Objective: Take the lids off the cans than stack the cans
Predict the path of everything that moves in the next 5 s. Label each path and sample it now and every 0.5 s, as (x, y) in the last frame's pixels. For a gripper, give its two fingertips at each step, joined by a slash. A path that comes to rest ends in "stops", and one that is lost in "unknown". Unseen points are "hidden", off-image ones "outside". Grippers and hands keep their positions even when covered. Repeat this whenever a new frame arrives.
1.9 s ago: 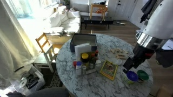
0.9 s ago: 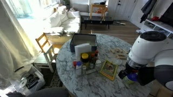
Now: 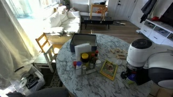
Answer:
blue plastic lid: (132, 76) (132, 76) (132, 76) hidden hidden hidden hidden (134, 75) (132, 81) (128, 87) (127, 88)
light green can: (131, 78) (131, 78) (131, 78) (130, 78) (129, 76) (128, 75) (129, 75) (129, 75) (129, 75) hidden (129, 75)
gripper: (135, 74)/(125, 78) (133, 74)/(124, 79) (132, 75)/(123, 79) (130, 75)/(126, 77) (127, 74)/(126, 75) (128, 72)/(127, 73) (129, 70)/(128, 70) (130, 69)/(129, 70) (129, 78)/(128, 79) (123, 85)/(122, 86) (124, 87)/(120, 89)

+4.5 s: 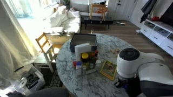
green plastic lid: hidden hidden (143, 75) (143, 75) (143, 75) (143, 75) (143, 75) (142, 74) (144, 71) (144, 71) (145, 72)
orange can: hidden hidden (141, 77) (141, 77) (141, 77) (141, 77) (141, 77) (140, 76) (142, 73) (142, 73) (144, 74)
gripper: (123, 85)/(122, 86) (124, 86)/(120, 89) (133, 71)/(123, 75) (135, 67)/(125, 72) (139, 65)/(128, 67) (143, 68)/(131, 67) (143, 71)/(131, 68) (140, 72)/(133, 70) (137, 71)/(137, 71) (137, 70)/(137, 70) (141, 66)/(136, 64)

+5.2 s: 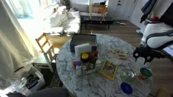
green plastic lid: (146, 72) (146, 72) (146, 72) (146, 72) (147, 71) (142, 68) (141, 68) (142, 68) stops
gripper: (144, 64)/(136, 61) (147, 65)/(136, 62) (149, 67)/(138, 64) (147, 70)/(139, 67) (145, 68)/(143, 67) (143, 66)/(143, 66) (143, 65)/(143, 65) (146, 65)/(140, 63) stops

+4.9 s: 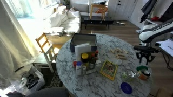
green plastic lid: (142, 69) (142, 69) (142, 69) (142, 69) (142, 69) (142, 69) (142, 69) (143, 69) (142, 66) (142, 63) (142, 61)
orange can: (144, 74) (144, 74) (144, 74) (144, 74) (144, 74) (144, 74) (144, 75) (145, 76) (148, 77) (152, 79) (153, 79)
gripper: (147, 65)/(141, 63) (148, 65)/(141, 63) (150, 65)/(139, 62) (146, 67)/(140, 65) (146, 67)/(141, 65) (150, 67)/(139, 64) (149, 70)/(140, 67) (145, 70)/(143, 69) (144, 68)/(143, 68) (143, 65)/(142, 64) (143, 60)/(142, 59)

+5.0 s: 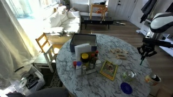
blue plastic lid: (126, 88) (126, 88) (126, 88) (126, 88) (126, 88) (126, 88) (126, 88) (123, 89) stops
green plastic lid: (142, 61) (138, 67) (136, 72) (137, 78) (136, 84) (130, 85) (126, 84) (124, 85) (124, 85) stops
gripper: (143, 60)/(142, 59) (139, 66)/(138, 65) (138, 72)/(137, 71) (138, 76)/(137, 76) (140, 84)/(139, 84) (131, 85)/(131, 85) (128, 84)/(127, 84) (128, 85)/(127, 85) (129, 85)/(125, 86) (130, 86)/(125, 87) (131, 82)/(126, 84)

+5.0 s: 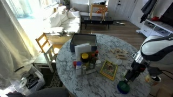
orange can: (153, 79) (153, 79) (153, 79) (153, 79) (153, 79) (153, 79) (153, 79) (153, 79) (151, 78) (149, 77) (147, 72)
gripper: (131, 82)/(126, 84) (139, 63)/(132, 64) (150, 52)/(140, 52) (162, 55)/(148, 55) (161, 65)/(148, 66) (162, 68)/(148, 69) (158, 74)/(145, 72) (154, 76)/(142, 74) (149, 77)/(143, 75) (145, 75)/(143, 75) (143, 70)/(141, 70)

